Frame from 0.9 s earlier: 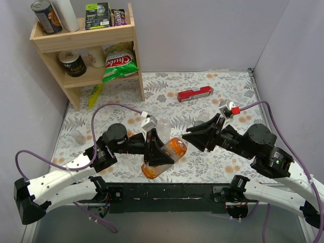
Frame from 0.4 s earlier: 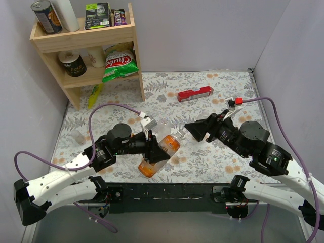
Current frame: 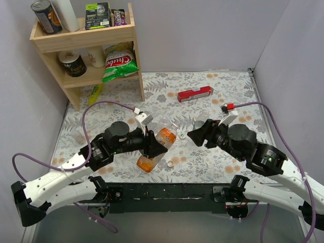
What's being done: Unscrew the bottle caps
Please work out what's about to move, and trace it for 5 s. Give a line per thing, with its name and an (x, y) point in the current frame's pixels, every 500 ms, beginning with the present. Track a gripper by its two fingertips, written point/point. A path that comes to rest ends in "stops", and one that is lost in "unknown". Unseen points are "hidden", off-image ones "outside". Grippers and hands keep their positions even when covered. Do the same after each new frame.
tall clear bottle with orange label: (157, 148) (144, 114) (140, 111) (139, 113) (140, 114) (141, 114) (141, 115) (140, 116) (143, 118) (147, 121) (150, 124)
small white and orange bottle cap: (170, 164) (170, 164) hidden hidden hidden hidden hidden hidden hidden (220, 136) (220, 136)
robot's left gripper: (164, 145)/(167, 149) (149, 112)/(154, 113) (144, 108)/(149, 110) (143, 110)/(148, 111) (144, 111)/(149, 113) (146, 112)/(151, 114) (146, 113)/(151, 115) (145, 113)/(150, 115) (146, 115)/(151, 117) (153, 118)/(157, 121) (159, 122)/(162, 125)
robot's right gripper: (188, 133)/(198, 132) (172, 156)/(182, 152) (167, 168)/(177, 162) (165, 164)/(173, 159) (171, 164)/(175, 162) (198, 166)/(201, 165) (214, 153)/(218, 154) (219, 134)/(222, 135) (216, 133)/(227, 135) (221, 112)/(234, 116) (178, 100)/(183, 97)

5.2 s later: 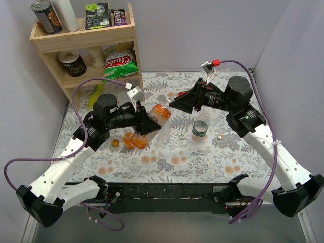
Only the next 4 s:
tall clear bottle with orange label: (151, 126) (179, 108) (207, 91) (233, 80) (240, 125) (239, 125) (241, 124) stops
robot's left gripper: (159, 123)/(162, 126) (160, 124)/(162, 128) (150, 109)/(163, 118) (113, 95)/(130, 92) (105, 105)/(123, 101) (105, 107)/(123, 103) (106, 108)/(124, 104) (107, 108)/(124, 104) (103, 107)/(121, 102)
robot's right gripper: (169, 104)/(173, 100) (166, 105)/(167, 104) (181, 81)/(184, 80) (251, 62)/(258, 63) (244, 113)/(250, 114) (244, 112)/(249, 113) (242, 113)/(254, 115) (240, 109)/(259, 112) (246, 97)/(267, 101)

